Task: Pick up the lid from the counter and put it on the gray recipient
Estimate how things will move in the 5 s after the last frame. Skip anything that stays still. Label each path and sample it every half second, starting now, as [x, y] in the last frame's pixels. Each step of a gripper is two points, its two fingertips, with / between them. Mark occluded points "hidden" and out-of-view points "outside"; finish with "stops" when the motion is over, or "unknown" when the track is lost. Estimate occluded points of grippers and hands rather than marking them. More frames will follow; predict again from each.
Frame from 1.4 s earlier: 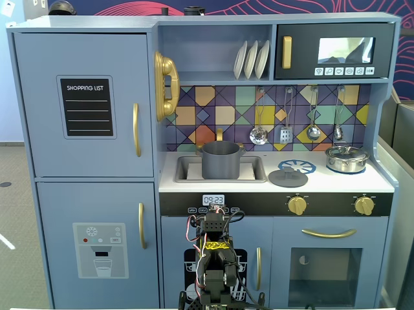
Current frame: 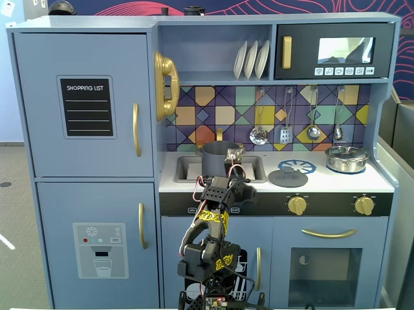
gray pot lid: [288, 178] [288, 178] [288, 178] [288, 178] [288, 177] [289, 177] [281, 161] [256, 145] [229, 142] [222, 144] [220, 146]
black robot gripper: [238, 190]/[254, 194] [253, 185]/[268, 189] [268, 181]/[282, 185] [283, 176]/[296, 180] [284, 174]/[295, 176] [286, 171]/[293, 172] [279, 154]/[285, 155] [254, 139]/[260, 139] [226, 136]/[232, 136] [219, 138]/[224, 138] [217, 139]/[222, 139]

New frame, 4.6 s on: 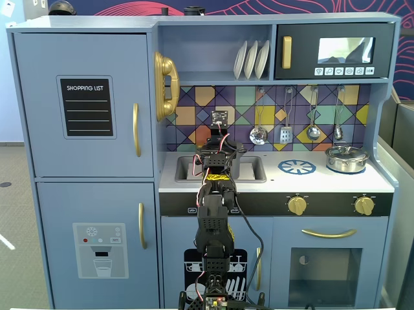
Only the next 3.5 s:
black robot gripper: [219, 138]/[224, 138] [216, 139]/[222, 139] [216, 139]/[223, 139] [216, 141]/[226, 141] [218, 140]/[233, 141] [214, 175]/[224, 176] [217, 213]/[223, 214] [216, 220]/[221, 220]

